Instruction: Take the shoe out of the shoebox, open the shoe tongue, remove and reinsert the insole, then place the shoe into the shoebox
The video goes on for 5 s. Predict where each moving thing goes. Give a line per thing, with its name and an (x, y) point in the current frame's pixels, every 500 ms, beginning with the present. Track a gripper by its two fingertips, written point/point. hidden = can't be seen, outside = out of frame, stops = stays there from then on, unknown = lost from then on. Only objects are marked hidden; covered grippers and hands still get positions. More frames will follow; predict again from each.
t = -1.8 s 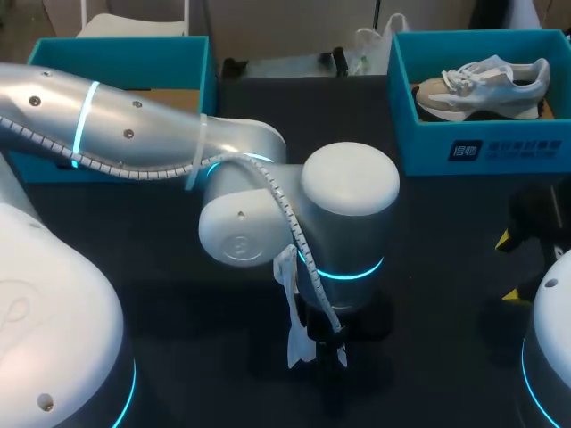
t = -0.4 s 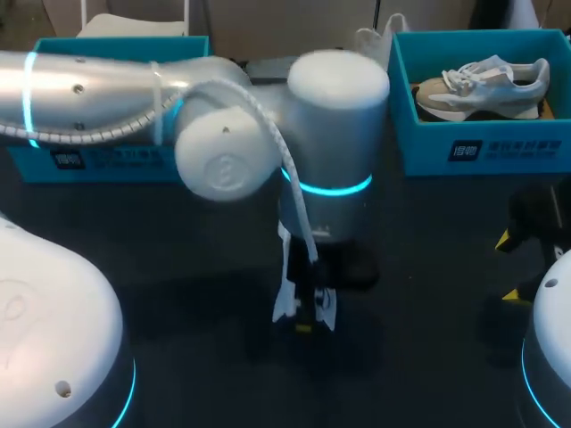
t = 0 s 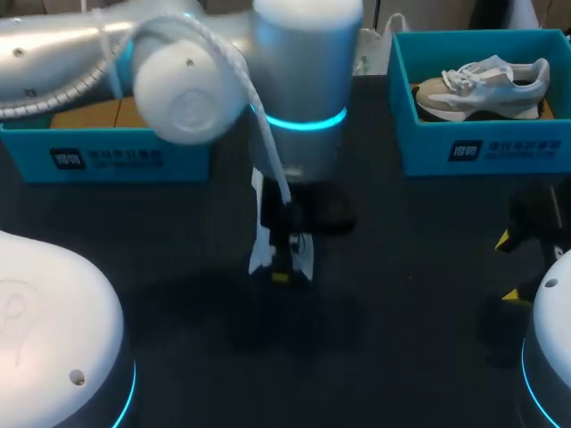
white sneaker with black logo: (282, 210) (272, 198) (243, 141) (177, 88) (155, 66) (125, 36) (122, 28) (120, 21) (122, 27) (125, 34) (123, 41)
robot's left gripper: (282, 273)/(281, 280) (266, 262)/(265, 270) (233, 206)/(232, 213) (165, 137)/(165, 144) (156, 136)/(155, 143) (116, 82)/(115, 88) (114, 72)/(112, 78) (96, 55)/(93, 59) (74, 56)/(68, 59) (74, 57)/(67, 60) (64, 61)/(56, 62)

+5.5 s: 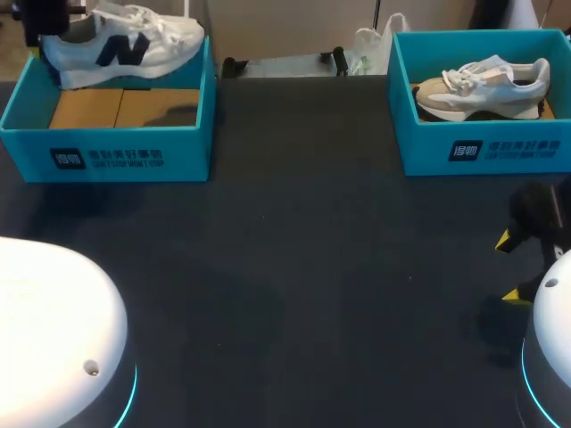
white sneaker with black logo: (121, 48) (104, 48) (92, 60) (93, 62) (93, 67) (100, 78) (104, 89) (106, 103) (109, 117) (113, 124) (118, 127)
robot's left gripper: (50, 57)/(41, 57) (29, 55)/(20, 55) (18, 57)/(10, 55) (16, 63)/(8, 62) (20, 69)/(12, 68) (26, 76)/(18, 75) (38, 91)/(30, 90) (35, 106)/(27, 104) (39, 122)/(32, 121) (45, 133)/(37, 132) (55, 138)/(47, 137)

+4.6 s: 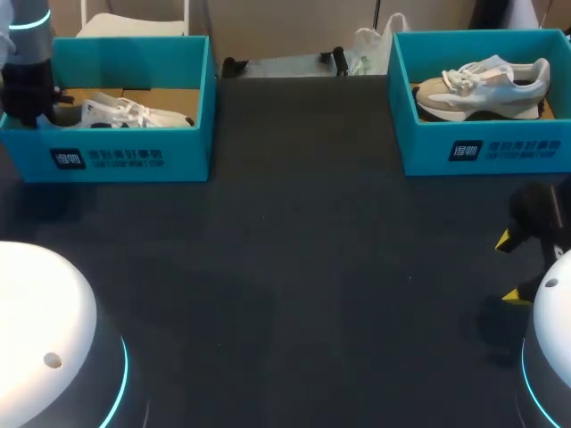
robot's left gripper: (46, 135)/(39, 134) (56, 137)/(48, 136) (59, 140)/(49, 139) (72, 126)/(39, 124) (62, 97)/(17, 95) (38, 100)/outside stops
robot's right gripper: (508, 300)/(502, 254) (508, 300)/(502, 254) (508, 300)/(502, 254) (508, 300)/(502, 254) (508, 300)/(502, 254) (508, 300)/(502, 254) (506, 252)/(506, 208) (491, 179)/(505, 147) (513, 128)/(539, 106) (516, 93)/(550, 79) (526, 75)/(566, 62)

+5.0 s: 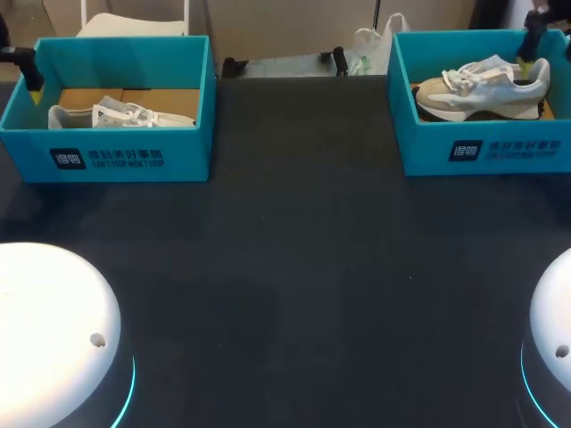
robot's right gripper: (526, 75)/(566, 62) (525, 57)/(567, 49) (523, 51)/(566, 42) (522, 50)/(564, 43) (521, 66)/(562, 57) (522, 73)/(558, 65) (527, 79)/(559, 72) (522, 88)/(558, 81) (523, 86)/(557, 80) (529, 85)/(558, 81) (529, 94)/(554, 90)

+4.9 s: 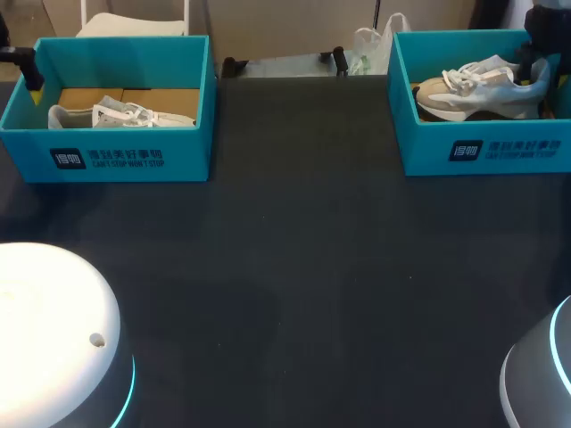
white and beige sneaker: (483, 90) (483, 90) (481, 92) (488, 65) (495, 38) (491, 21) (462, 36) (432, 70) (418, 98) (400, 144) (369, 187)
robot's right gripper: (528, 92)/(555, 88) (531, 98)/(550, 95) (536, 95)/(543, 94) (546, 75)/(553, 74) (557, 39)/(565, 38) (569, 15)/outside (539, 37)/(548, 36) (512, 79)/(522, 78) (506, 87)/(516, 86) (481, 137)/(490, 135) (461, 164)/(470, 163)

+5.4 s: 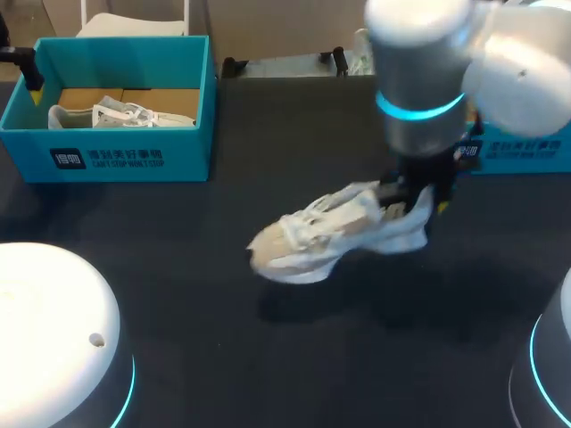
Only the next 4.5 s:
white and beige sneaker: (341, 232) (301, 261) (287, 291) (277, 299) (272, 302) stops
robot's right gripper: (430, 206)/(439, 204) (390, 239)/(399, 239) (372, 273)/(381, 272) (362, 286)/(371, 285) (357, 288)/(365, 287) (353, 292)/(361, 291) (329, 283)/(375, 282) (338, 257)/(388, 246) (372, 249)/(417, 233) (390, 259)/(424, 238)

